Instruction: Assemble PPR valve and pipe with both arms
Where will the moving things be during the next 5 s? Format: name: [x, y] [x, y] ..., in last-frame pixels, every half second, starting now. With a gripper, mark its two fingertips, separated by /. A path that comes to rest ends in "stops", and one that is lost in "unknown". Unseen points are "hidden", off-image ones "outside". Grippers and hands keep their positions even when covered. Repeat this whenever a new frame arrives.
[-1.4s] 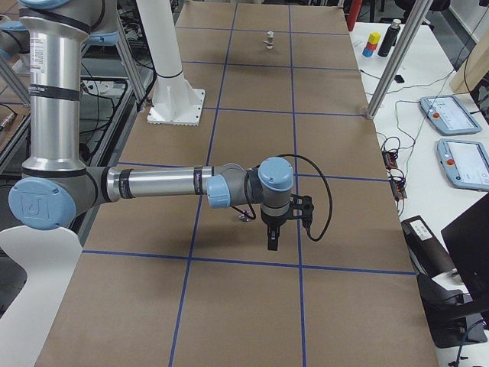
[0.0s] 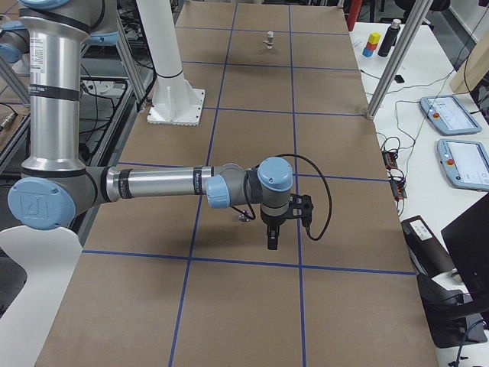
white PPR valve: [270, 41] [270, 41] [270, 41] [270, 41] [270, 41] [270, 41] [270, 41] [271, 44] [274, 50] [278, 57] [278, 68]
robot's left gripper: outside/[269, 1] [272, 0]/[271, 6] [275, 20]/[275, 27] [275, 26]/[274, 34] [271, 28]/[271, 36] [270, 31]/[269, 38] [270, 33]/[269, 39] [270, 36]/[270, 38] [270, 36]/[270, 39] [280, 46]/[281, 49] [275, 68]/[276, 71]

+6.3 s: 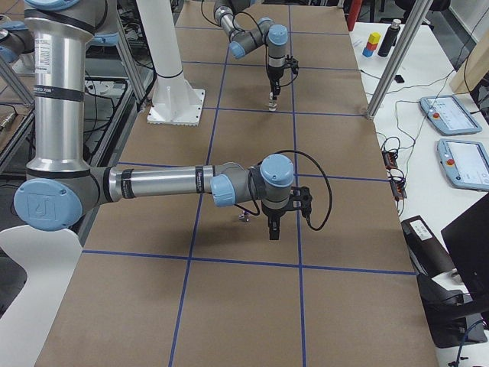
robot's left gripper: [272, 96]/[274, 101] [272, 97]/[273, 102] [271, 98]/[272, 102] [271, 98]/[272, 102] [270, 96]/[272, 103] [270, 87]/[273, 97] [268, 60]/[269, 68] [270, 38]/[268, 47] [269, 34]/[267, 42] stops
robot's right gripper: [273, 211]/[274, 236] [272, 211]/[273, 236] [272, 211]/[273, 236] [272, 211]/[273, 236] [272, 211]/[273, 236] [274, 208]/[275, 232] [274, 197]/[274, 219] [262, 189]/[261, 210] [249, 195]/[249, 214] [245, 203]/[246, 221] [246, 207]/[246, 222]

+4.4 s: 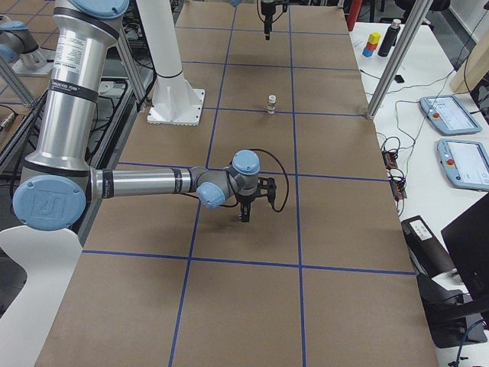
small chrome pipe fitting: [244, 216] [244, 216] [244, 215] [246, 209] [254, 193] [278, 156] [281, 127] [282, 100] [280, 90] [277, 92] [274, 93]
robot's right gripper: [246, 201]/[246, 220] [246, 207]/[246, 222] [246, 209]/[246, 221] [247, 211]/[247, 217] [254, 195]/[254, 201] [280, 154]/[280, 159] [287, 111]/[286, 116] [287, 87]/[286, 91] [281, 82]/[280, 86] [277, 86]/[276, 89] [276, 87]/[276, 91]

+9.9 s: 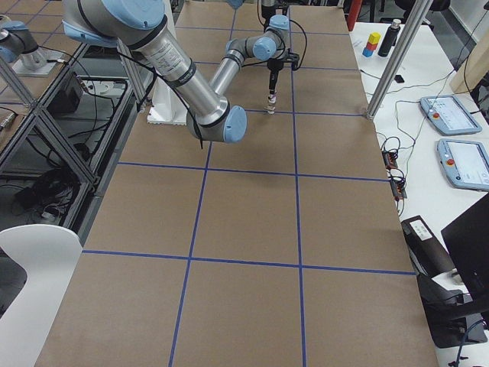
robot's left gripper: [269, 35]/[266, 43] [269, 34]/[266, 43] [272, 28]/[269, 36] [275, 10]/[270, 18] outside/[266, 0] outside stops
robot's right gripper: [273, 85]/[272, 95] [273, 88]/[271, 101] [281, 109]/[282, 124] [288, 142]/[291, 159] [281, 182]/[285, 204] [266, 202]/[269, 226] [264, 206]/[266, 230] [264, 207]/[266, 231] [267, 208]/[271, 233] [270, 207]/[274, 231] [271, 207]/[275, 231]

